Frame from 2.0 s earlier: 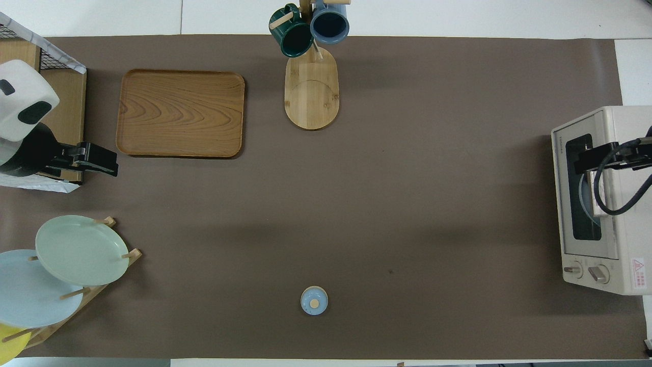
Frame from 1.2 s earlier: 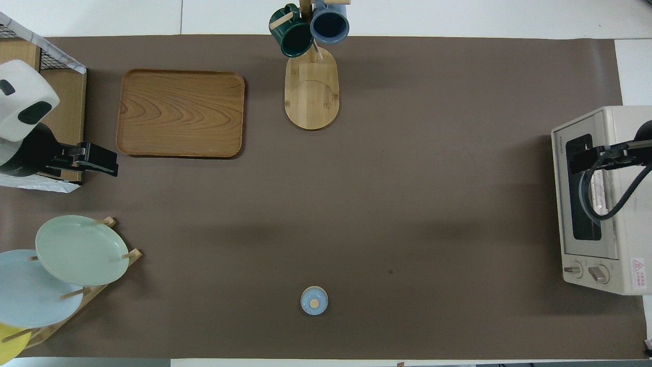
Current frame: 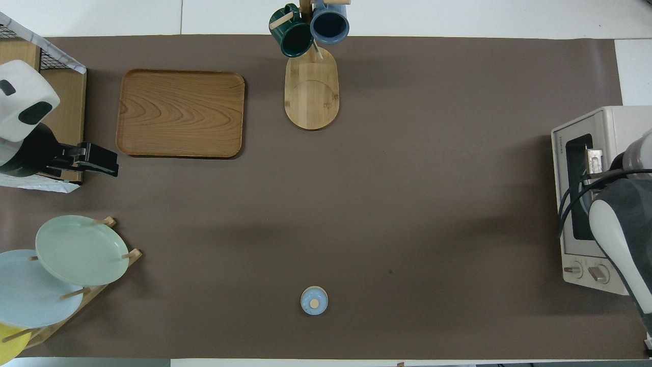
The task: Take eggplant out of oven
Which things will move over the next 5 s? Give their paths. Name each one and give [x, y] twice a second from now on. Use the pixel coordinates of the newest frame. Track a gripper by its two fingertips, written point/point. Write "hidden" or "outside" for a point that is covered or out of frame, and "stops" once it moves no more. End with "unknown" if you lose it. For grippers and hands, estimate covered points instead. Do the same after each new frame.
toaster oven door: [585, 187] [572, 187] [540, 190] [531, 191] stops
light blue plate: [612, 192] hidden hidden hidden [612, 192] hidden [575, 189] [574, 189] [577, 190] [568, 191] [464, 196]
robot's right gripper: [601, 185]/[601, 185] [584, 184]/[584, 184] [508, 179]/[508, 179] [491, 182]/[491, 182] [480, 183]/[479, 183] [517, 179]/[501, 180] [545, 198]/[533, 198] [542, 201]/[531, 202] [544, 202]/[535, 203] [541, 201]/[540, 201] [421, 193]/[420, 194]

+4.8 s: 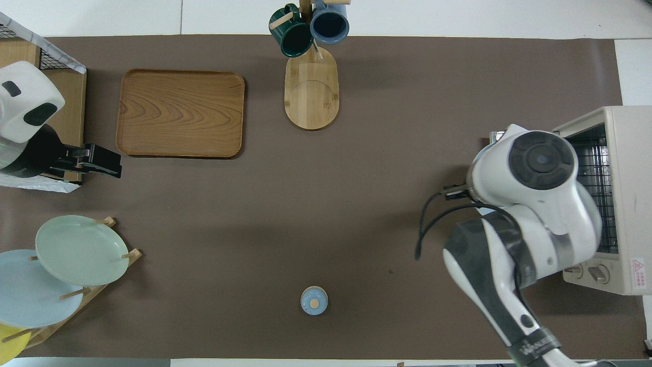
toaster oven door: [528, 192] [528, 192] [528, 192] [528, 192] [528, 192] [528, 192] [528, 192] [532, 191] [563, 188] [583, 187] [585, 187]
light blue plate: [505, 194] [375, 200] [335, 209] hidden [333, 208] stops
dark purple eggplant: hidden [380, 196] [351, 208] [348, 208] [347, 208] [347, 208] [347, 208] [347, 208] [347, 208] [345, 207] [280, 171]
robot's left gripper: [114, 170]/[61, 170] [114, 169]/[60, 169] [110, 165]/[56, 166] [111, 162]/[57, 164] [188, 162]/[140, 166] [306, 175]/[264, 179] [357, 193]/[319, 195] [361, 195]/[325, 196] [357, 197]/[326, 198] [348, 197]/[332, 197] [321, 174]/[304, 176]
robot's right gripper: [473, 191]/[472, 192] [332, 201]/[331, 201] [300, 206]/[297, 206] [334, 182]/[310, 181] [435, 164]/[432, 165] [466, 185]/[466, 185] [481, 194]/[480, 194] [493, 192]/[493, 192] [564, 185]/[564, 186] [599, 201]/[599, 201] [577, 185]/[575, 186]

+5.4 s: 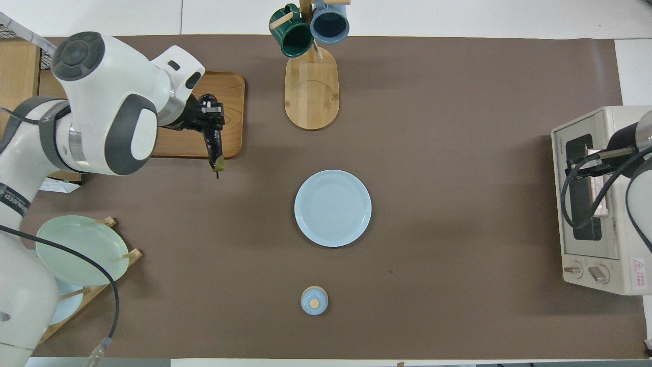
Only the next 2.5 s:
dark purple eggplant: [213, 133] [174, 119] [177, 110] stops
robot's left gripper: [218, 123]/[201, 126] [176, 106]/[160, 107] [181, 104]/[165, 105] [183, 99]/[149, 101] [137, 99]/[93, 102] [95, 152]/[41, 158]
robot's right gripper: [574, 174]/[569, 174] [603, 172]/[561, 178] [628, 169]/[577, 173] [637, 168]/[584, 173] stops

